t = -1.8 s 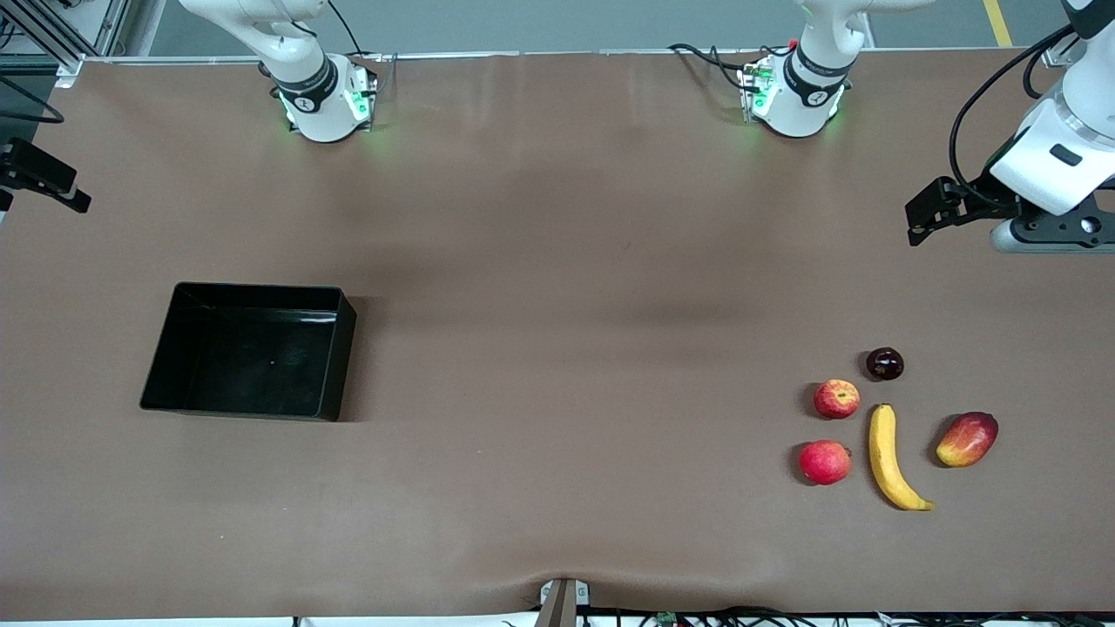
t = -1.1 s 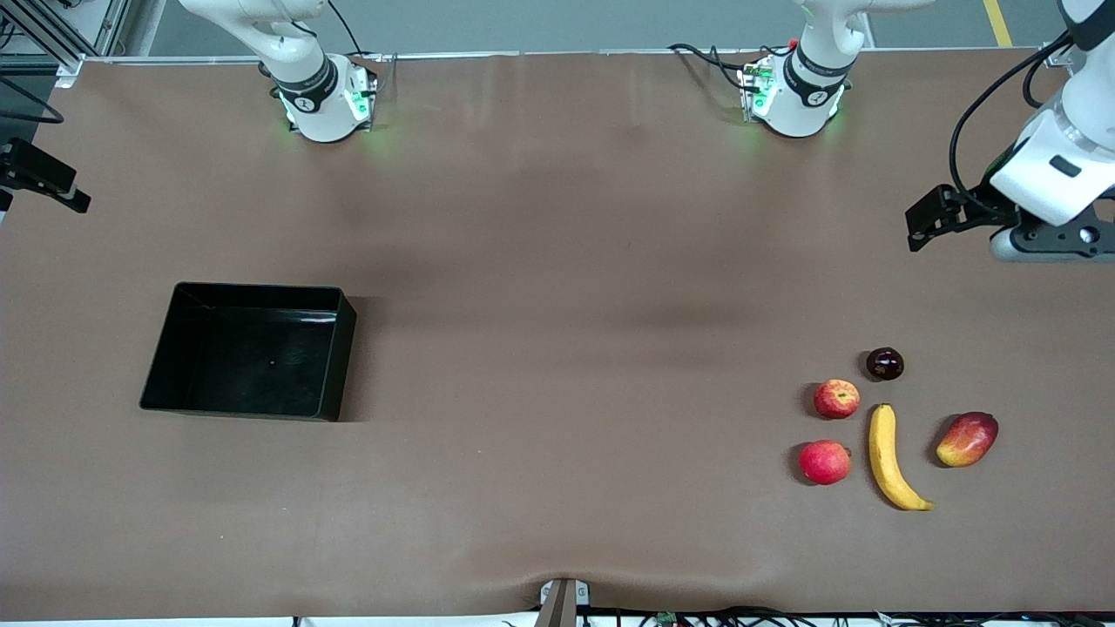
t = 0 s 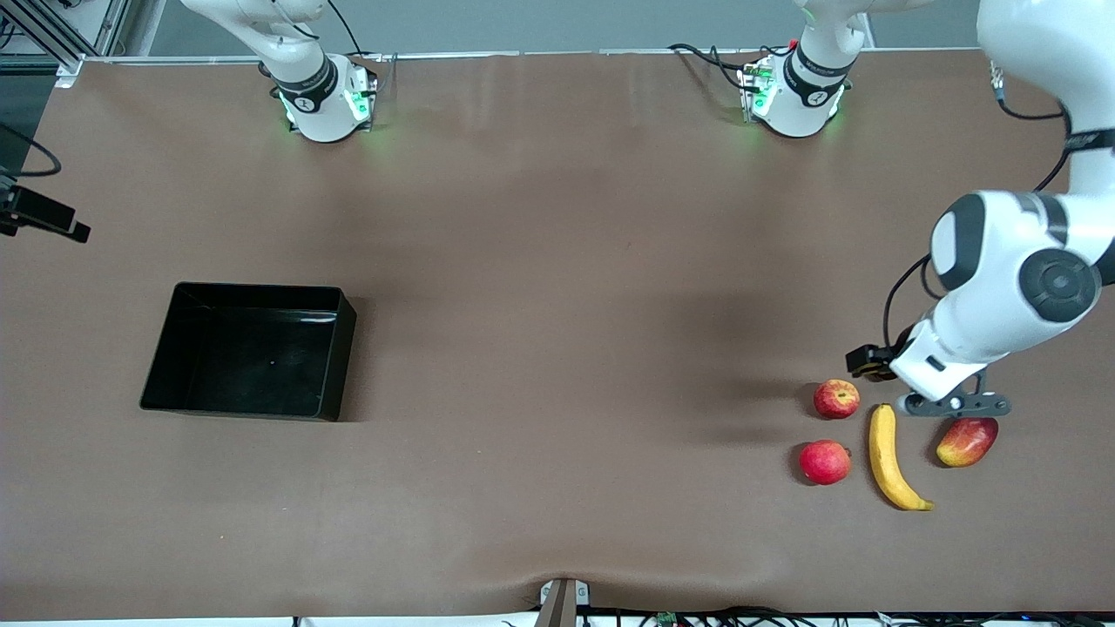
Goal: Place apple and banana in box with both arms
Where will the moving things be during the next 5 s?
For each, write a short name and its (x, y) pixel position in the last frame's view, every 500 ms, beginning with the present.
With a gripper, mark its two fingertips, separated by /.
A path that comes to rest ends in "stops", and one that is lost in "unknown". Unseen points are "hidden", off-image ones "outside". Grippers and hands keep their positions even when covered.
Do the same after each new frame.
black box: (249, 350) (249, 350) (249, 350) (250, 349) (251, 347) (261, 343) (348, 327) (429, 317) (495, 324) (562, 331) (606, 336)
red-yellow apple: (836, 399) (836, 399) (836, 399) (837, 396) (839, 390) (840, 383) (826, 376) (809, 369) (785, 363) (762, 358) (732, 348)
robot's left gripper: (856, 372)/(913, 372) (826, 397)/(877, 394) (814, 396)/(861, 393) (815, 398)/(850, 396) (821, 398)/(857, 395) (824, 377)/(863, 376) (806, 367)/(847, 365) (797, 364)/(838, 363) (784, 361)/(825, 361) (761, 355)/(802, 356) (715, 342)/(755, 339)
robot's right gripper: (16, 228)/(83, 234) (40, 261)/(98, 270) (105, 331)/(154, 334) (113, 349)/(158, 350) (172, 334)/(185, 334) (176, 329)/(177, 329) (219, 323)/(221, 323) (347, 313)/(349, 313) (463, 311)/(466, 311) (523, 312)/(525, 312) (516, 321)/(541, 321)

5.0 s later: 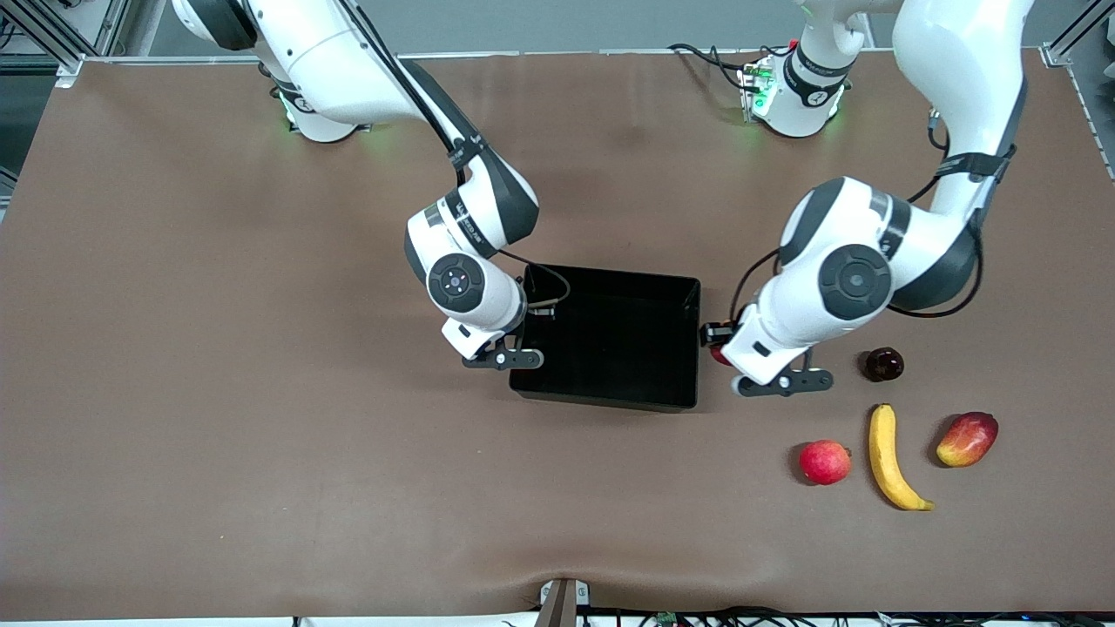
red-yellow apple: (728, 347) hidden hidden hidden hidden (639, 327) stops
robot's left gripper: (710, 342)/(750, 338) (645, 335)/(683, 334) (612, 328)/(646, 329) (620, 329)/(654, 329) (644, 343)/(695, 339) (762, 358)/(819, 344) (849, 417)/(904, 411) (859, 455)/(907, 451) (866, 462)/(910, 458) (866, 455)/(889, 453) (881, 453)/(900, 454)
robot's right gripper: (514, 321)/(543, 320) (425, 332)/(477, 336) (267, 318)/(328, 322) (138, 280)/(204, 284) (36, 212)/(108, 205) (16, 208)/(91, 201) (7, 202)/(84, 198) (1, 204)/(79, 200) stops

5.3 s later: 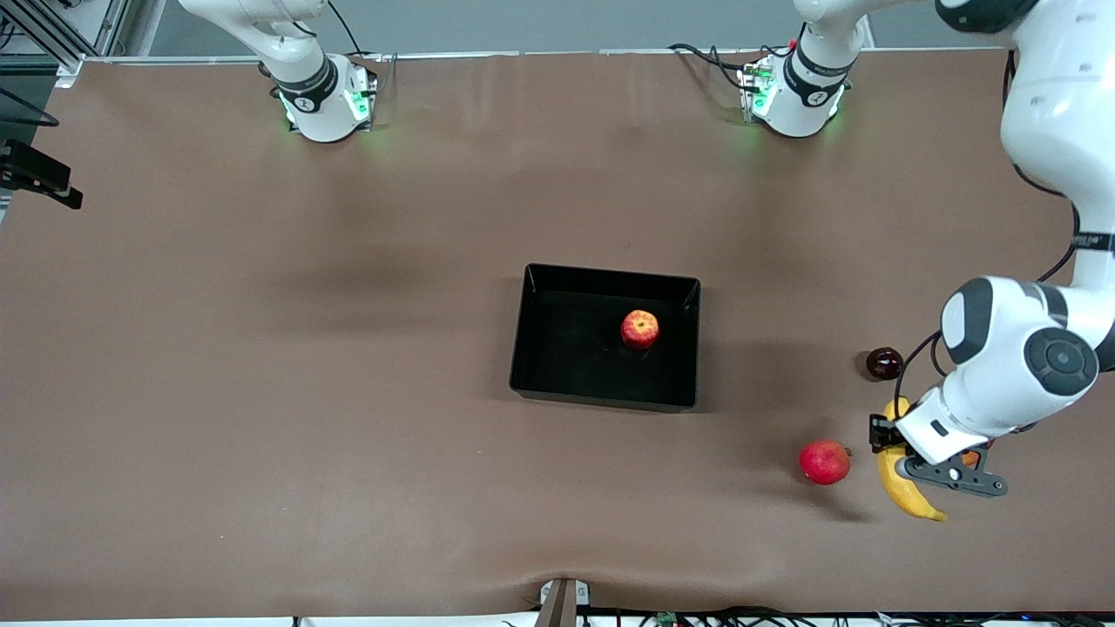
yellow banana: (902, 463) (787, 417) (672, 371) (583, 346) (560, 348) (566, 351) stops
robot's left gripper: (876, 449)/(898, 454) (803, 405)/(825, 412) (646, 346)/(667, 350) (562, 323)/(581, 328) (542, 329)/(560, 334) (553, 337)/(570, 343) (551, 341)/(577, 348) (567, 360)/(620, 364) (691, 357)/(756, 355) (820, 353)/(890, 348) (900, 315)/(978, 313)

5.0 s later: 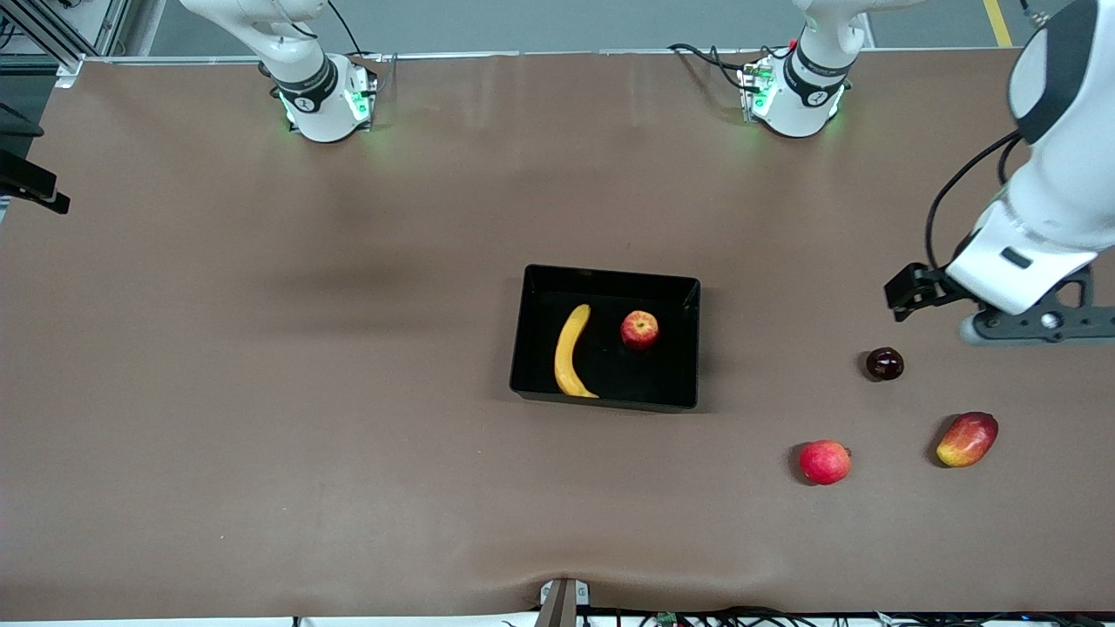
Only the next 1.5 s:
robot's left gripper: (898, 316)/(976, 314) (911, 298)/(989, 295) (935, 270)/(1017, 271) (920, 235)/(999, 237)

